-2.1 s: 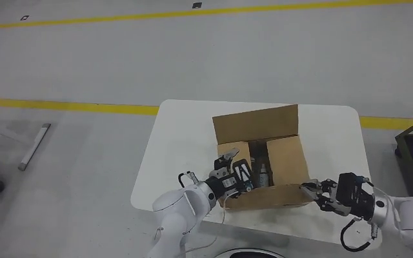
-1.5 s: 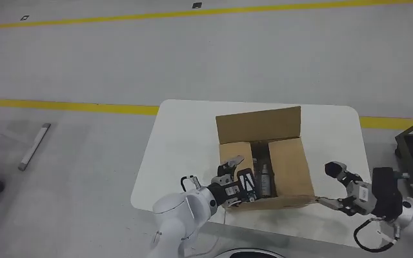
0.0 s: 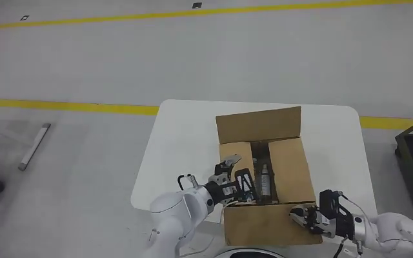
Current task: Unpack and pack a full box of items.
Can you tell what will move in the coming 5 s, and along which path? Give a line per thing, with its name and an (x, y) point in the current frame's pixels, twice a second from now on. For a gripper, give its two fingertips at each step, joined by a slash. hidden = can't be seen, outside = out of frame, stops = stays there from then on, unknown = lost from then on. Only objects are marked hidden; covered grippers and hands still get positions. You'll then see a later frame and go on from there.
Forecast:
brown cardboard box: (266, 172) (266, 172) (261, 174) (255, 176) (252, 178) (252, 178) (252, 178) (252, 178) (247, 178) (246, 178) (254, 179)
clear plastic bottle: (257, 178) (257, 178) (253, 179) (248, 180) (243, 182) (243, 182) (243, 182) (243, 182) hidden hidden (244, 182)
small white spray bottle: (266, 181) (266, 181) (263, 182) (259, 185) (252, 188) (252, 188) (252, 188) (252, 188) (248, 187) (246, 187) (254, 188)
left gripper: (241, 156)/(249, 187) (241, 155)/(249, 187) (241, 155)/(249, 187) (241, 155)/(249, 186) (243, 155)/(252, 183) (244, 154)/(253, 179) (235, 153)/(247, 175) (234, 154)/(246, 172) (233, 159)/(243, 173) (229, 160)/(237, 171) (228, 153)/(235, 164)
right gripper: (292, 211)/(290, 214) (308, 187)/(307, 190) (311, 183)/(309, 185) (302, 187)/(300, 189) (298, 191)/(296, 193) (299, 191)/(297, 193) (299, 190)/(297, 193) (299, 191)/(298, 193) (300, 191)/(298, 193) (301, 191)/(299, 193) (304, 189)/(302, 191)

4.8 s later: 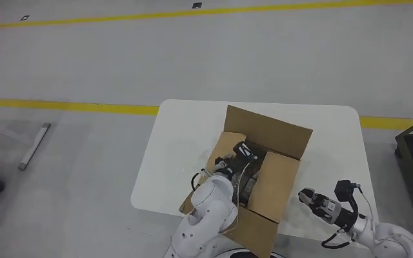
brown cardboard box: (250, 179) (261, 179) (258, 178) (257, 178) (255, 177) (253, 176) (251, 175) (244, 170) stops
clear plastic bottle: (240, 182) (250, 182) (250, 182) (250, 183) (249, 182) (247, 180) (244, 178) (241, 176) stops
small white spray bottle: (249, 187) (261, 188) (261, 189) (261, 190) (259, 189) (257, 187) (255, 185) (252, 181) stops
left gripper: (229, 157)/(236, 168) (225, 148)/(233, 159) (198, 133)/(214, 151) (186, 132)/(202, 152) (186, 135)/(201, 154) (189, 134)/(202, 155) (192, 134)/(204, 155) (203, 136)/(214, 158) (228, 142)/(240, 168) (243, 147)/(259, 177) (245, 157)/(267, 172)
right gripper: (301, 191)/(299, 193) (308, 186)/(305, 188) (308, 187)/(306, 189) (308, 188)/(305, 190) (306, 183)/(303, 185) (302, 174)/(300, 176) (298, 166)/(296, 167) (291, 156)/(289, 158) (305, 159)/(303, 161) (318, 171)/(315, 173) (317, 176)/(314, 178)

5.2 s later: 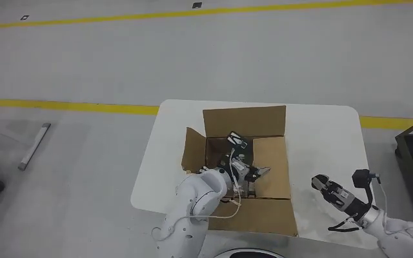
brown cardboard box: (242, 169) (242, 169) (242, 169) (242, 169) (242, 169) (243, 169) (246, 170) (249, 170) stops
left gripper: (245, 162)/(270, 168) (247, 164)/(271, 169) (249, 166)/(272, 170) (252, 168)/(272, 172) (257, 170)/(273, 173) (264, 169)/(281, 174) (280, 168)/(303, 175) (303, 172)/(330, 181) (312, 177)/(339, 188) (311, 176)/(337, 186) (311, 176)/(334, 185)
right gripper: (315, 177)/(312, 179) (314, 179)/(312, 181) (313, 181)/(311, 183) (308, 184)/(306, 186) (299, 190)/(296, 192) (295, 192)/(293, 194) (313, 186)/(308, 189) (344, 180)/(336, 181) (354, 179)/(349, 175) (344, 173)/(339, 170) (334, 166)/(330, 165)

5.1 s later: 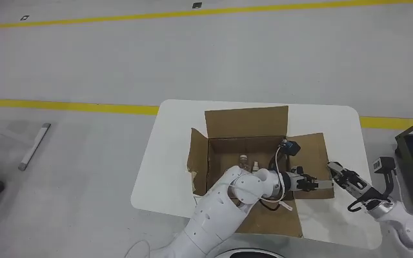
brown cardboard box: (252, 170) (250, 170) (250, 170) (250, 170) (259, 169) (276, 169) (278, 169) stops
clear plastic bottle: (243, 175) (242, 175) (242, 175) (242, 175) (248, 175) (263, 175) (265, 175) (266, 175) hidden hidden hidden
small white spray bottle: (256, 177) (255, 177) (255, 177) (255, 177) hidden (276, 179) stops
left gripper: (310, 175)/(334, 184) (309, 175)/(332, 184) (309, 175)/(331, 184) (307, 174)/(330, 183) (299, 163)/(323, 172) (278, 159)/(301, 166) (280, 159)/(303, 167) (281, 160)/(305, 168) (278, 163)/(302, 171) (275, 166)/(300, 174) (273, 168)/(298, 175)
right gripper: (332, 164)/(328, 164) (330, 164)/(325, 165) (330, 163)/(325, 164) (327, 163)/(322, 164) (336, 162)/(330, 163) (356, 165)/(352, 164) (361, 168)/(363, 164) (366, 172)/(374, 164) (367, 172)/(374, 166) (367, 173)/(373, 167) (370, 173)/(375, 165)

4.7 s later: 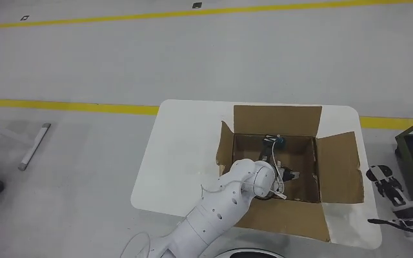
small white spray bottle: (279, 179) (279, 179) (280, 178) (280, 178) (280, 177) (281, 176) (285, 173) (284, 173) (282, 173) hidden hidden
left gripper: (274, 167)/(299, 175) (272, 168)/(297, 175) (270, 169)/(295, 176) (268, 171)/(292, 177) (266, 172)/(290, 177) (265, 173)/(288, 178) (264, 173)/(287, 178) (261, 175)/(283, 179) (261, 174)/(279, 178) (262, 173)/(278, 177) (264, 171)/(280, 174)
right gripper: (368, 173)/(373, 167) (371, 174)/(377, 164) (374, 174)/(381, 161) (377, 175)/(385, 159) (381, 176)/(390, 156) (383, 177)/(393, 154) stops

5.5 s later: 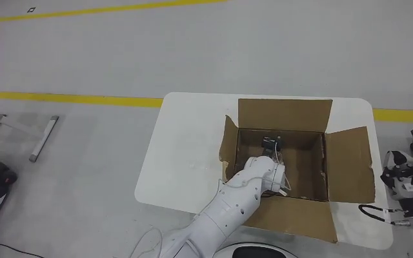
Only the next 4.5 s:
brown cardboard box: (286, 166) (286, 165) (285, 165) (285, 165) (283, 165) (292, 161) (296, 159) stops
clear plastic bottle: (275, 161) (279, 156) (279, 156) (279, 158) (280, 158) (285, 155) (291, 143) (270, 126) (242, 119) (215, 112)
round metal flange: hidden hidden hidden hidden (251, 166) (259, 163) (262, 161) hidden hidden (262, 161)
left gripper: (267, 168)/(281, 172) (270, 164)/(285, 168) (270, 164)/(286, 168) (270, 165)/(286, 169) (271, 166)/(287, 170) (276, 163)/(292, 166) (281, 151)/(299, 155) (259, 134)/(279, 137) (232, 127)/(252, 129) (205, 119)/(225, 120)
right gripper: (383, 175)/(391, 152) (397, 157)/(365, 159) (375, 164)/(343, 171) (371, 164)/(343, 171) (367, 164)/(351, 168) (374, 159)/(363, 162) (378, 157)/(367, 159) (376, 157)/(365, 161) (378, 156)/(368, 159) (381, 155)/(370, 157)

